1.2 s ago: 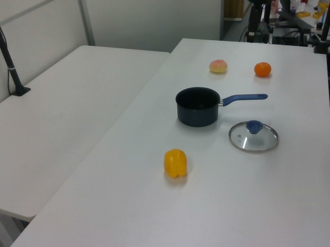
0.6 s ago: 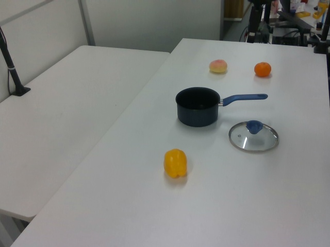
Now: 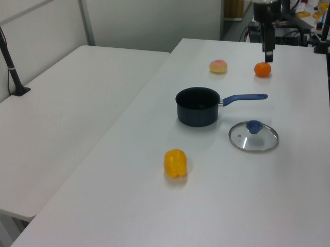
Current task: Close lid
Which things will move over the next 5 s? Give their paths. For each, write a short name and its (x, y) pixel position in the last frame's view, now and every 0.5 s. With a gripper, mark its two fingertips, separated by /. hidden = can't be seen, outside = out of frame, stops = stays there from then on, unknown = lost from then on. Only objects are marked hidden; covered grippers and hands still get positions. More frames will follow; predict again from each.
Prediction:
glass lid with blue knob: (254, 136) (254, 136) (254, 136) (254, 136) (254, 136) (254, 134) (247, 122) (231, 100) (217, 79) (203, 80) (202, 87)
gripper: (266, 51)/(268, 61) (275, 82)/(278, 94) (271, 109)/(272, 123) (261, 116)/(260, 130) (257, 120)/(255, 135) (255, 124)/(255, 134) (252, 113)/(252, 124) (233, 89)/(232, 99) (221, 68)/(219, 77) (207, 70)/(204, 78) (205, 77)/(204, 86)

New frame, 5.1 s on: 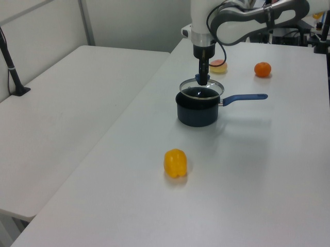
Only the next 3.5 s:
glass lid with blue knob: (202, 88) (201, 95) (197, 96) stops
gripper: (205, 78)/(204, 87) (203, 84)/(203, 94) (199, 85)/(200, 95) (199, 85)/(200, 97) (201, 73)/(201, 89) (227, 45)/(223, 57) (260, 25)/(253, 34) (258, 33)/(253, 42)

